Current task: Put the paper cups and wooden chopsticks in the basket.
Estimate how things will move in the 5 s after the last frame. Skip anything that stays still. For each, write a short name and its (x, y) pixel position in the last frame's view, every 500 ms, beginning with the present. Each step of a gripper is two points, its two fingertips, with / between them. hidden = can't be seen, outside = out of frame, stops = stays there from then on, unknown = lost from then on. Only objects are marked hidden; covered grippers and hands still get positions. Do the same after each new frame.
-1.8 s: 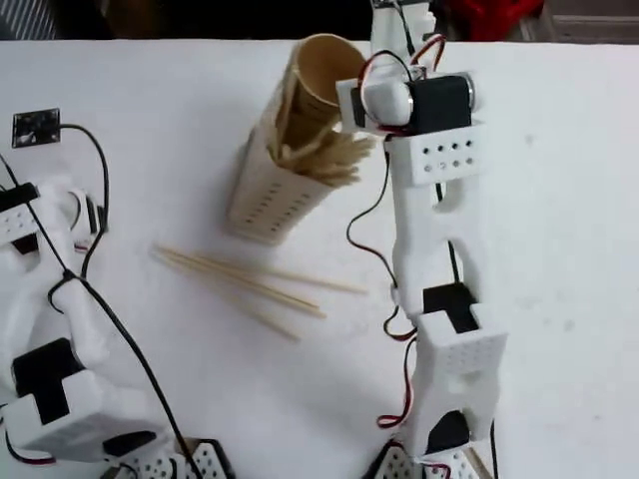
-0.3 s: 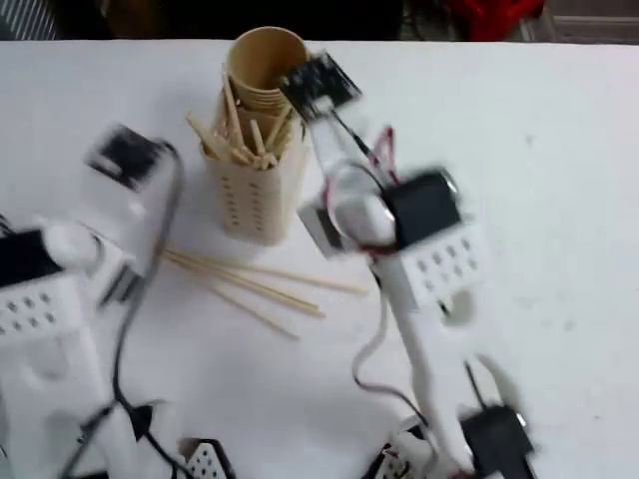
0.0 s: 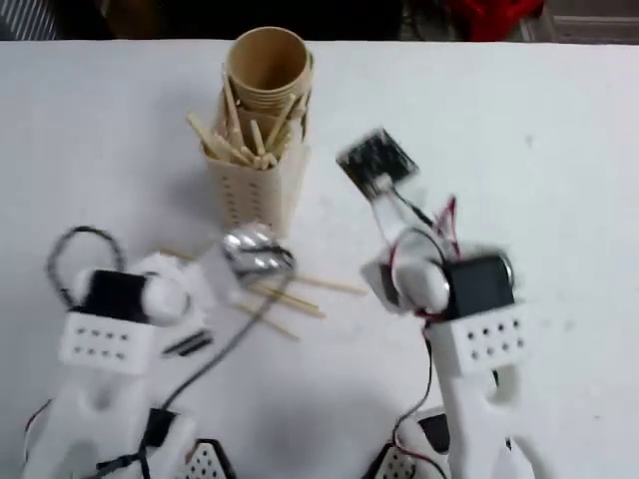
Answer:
wooden chopstick: (238, 277) (238, 277) (238, 277) (237, 282) (234, 301) (230, 297) (238, 277) (244, 227) (243, 137) (243, 48) (250, 47)
wooden chopstick: (243, 284) (243, 284) (243, 284) (242, 289) (237, 307) (233, 302) (241, 281) (247, 231) (247, 141) (247, 52) (250, 52)
wooden chopstick: (281, 273) (281, 273) (281, 273) (281, 273) (281, 273) (281, 253) (281, 247) stops
wooden chopstick: (226, 295) (226, 295) (226, 295) (223, 296) (208, 307) (199, 306) (187, 303) (177, 302) (172, 304) (166, 305) (165, 307)
left gripper: (206, 315)/(194, 279) (236, 310)/(232, 265) (238, 307)/(236, 268) (241, 306)/(240, 275) (250, 310)/(247, 296) (253, 300)/(249, 287) (253, 281)/(248, 269) (254, 226)/(247, 216) (257, 119)/(246, 113) (261, 12)/(246, 10) (265, 22)/(241, 17)
right gripper: (380, 261)/(395, 249) (391, 319)/(402, 309) (391, 324)/(402, 314) (390, 329)/(401, 319) (390, 329)/(401, 319) (392, 329)/(403, 319) (398, 329)/(408, 319) stops

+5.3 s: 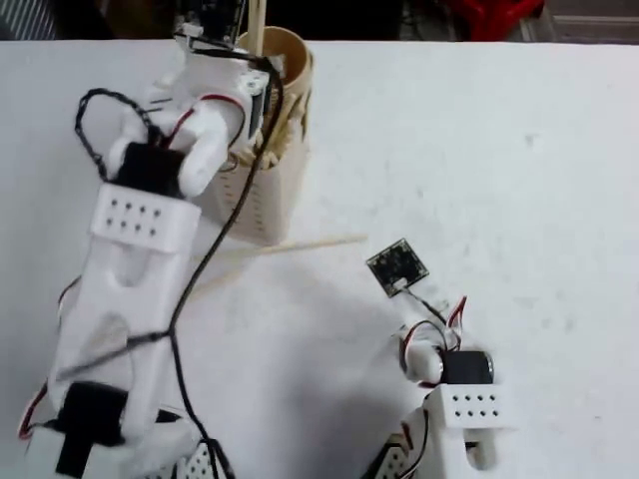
wooden chopstick: (253, 65) (268, 90) stops
wooden chopstick: (249, 70) (250, 142) stops
wooden chopstick: (281, 247) (281, 247) (281, 247) (281, 247) (287, 253) (305, 267) (322, 281) (317, 268) (316, 293) stops
left gripper: (276, 55)/(240, 42) (143, 85)/(92, 80) (68, 229)/(30, 228) (70, 272)/(40, 263) (58, 282)/(30, 271) (58, 282)/(30, 271) (58, 282)/(30, 271) (55, 284)/(27, 273) (49, 287)/(21, 278) stops
right gripper: (401, 329)/(412, 320) (402, 327)/(413, 318) (381, 300)/(394, 277) (344, 285)/(349, 246) (342, 284)/(343, 244) (344, 288)/(344, 261) (345, 292)/(345, 277) (344, 282)/(346, 264) (346, 309)/(349, 275) (308, 314)/(311, 288) (296, 299)/(299, 288)

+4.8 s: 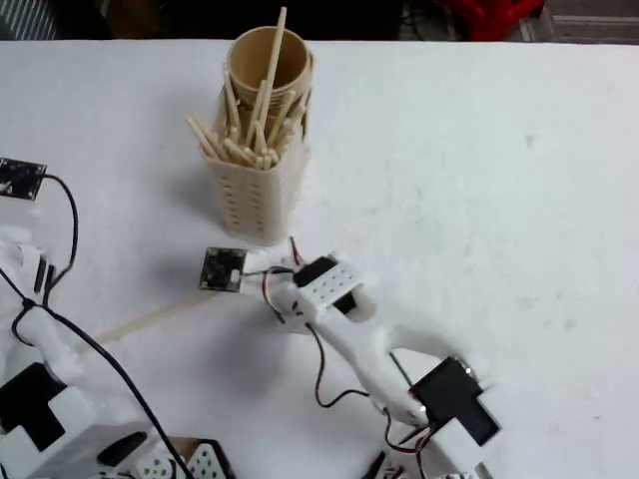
wooden chopstick: (268, 90) (268, 90) (268, 90) (272, 94) (281, 103) (282, 106) (281, 107) (281, 108) (282, 105) (272, 103) (275, 114)
wooden chopstick: (316, 302) (312, 289) (228, 102) (212, 67) (223, 133) (225, 150) (224, 150) (224, 150) (224, 147) (220, 147) (229, 145)
wooden chopstick: (164, 313) (164, 313) (164, 313) (164, 313) (164, 313) (164, 313) (164, 313) (164, 313) (162, 309) (152, 300) (142, 289)
left gripper: (48, 287)/(20, 279) (48, 287)/(20, 279) (48, 287)/(20, 279) (48, 287)/(20, 279) (48, 287)/(20, 279) (91, 295)/(65, 277) (144, 305)/(121, 274) (175, 313)/(157, 281) (182, 305)/(171, 287) (173, 294)/(165, 284) (161, 284)/(152, 275)
right gripper: (299, 305)/(302, 294) (292, 290)/(296, 279) (202, 73)/(221, 75) (186, 24)/(207, 27) (219, 75)/(257, 61) (288, 177)/(321, 158) (364, 289)/(385, 269) (389, 336)/(402, 321) (389, 340)/(400, 328) stops

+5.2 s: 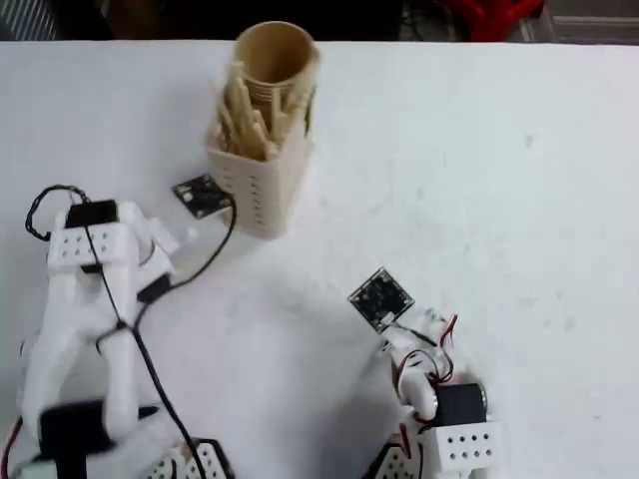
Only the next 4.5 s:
wooden chopstick: (281, 122) (275, 144) stops
wooden chopstick: (267, 143) (254, 142) stops
wooden chopstick: (140, 284) (115, 239) (186, 65) (222, 57) (234, 108) (236, 126) stops
left gripper: (157, 280)/(148, 271) (126, 237)/(116, 229) (196, 32)/(181, 33) (231, 29)/(217, 30) (244, 70)/(222, 67) (228, 20)/(188, 15) (155, 74)/(105, 70) (133, 222)/(113, 224) (156, 275)/(142, 275) (168, 321)/(157, 319)
right gripper: (384, 340)/(395, 329) (384, 340)/(395, 329) (384, 340)/(395, 329) (384, 340)/(395, 329) (384, 340)/(395, 329) (384, 340)/(395, 329) (384, 340)/(395, 329) (398, 340)/(409, 330) (401, 342)/(412, 332) (401, 348)/(412, 338)

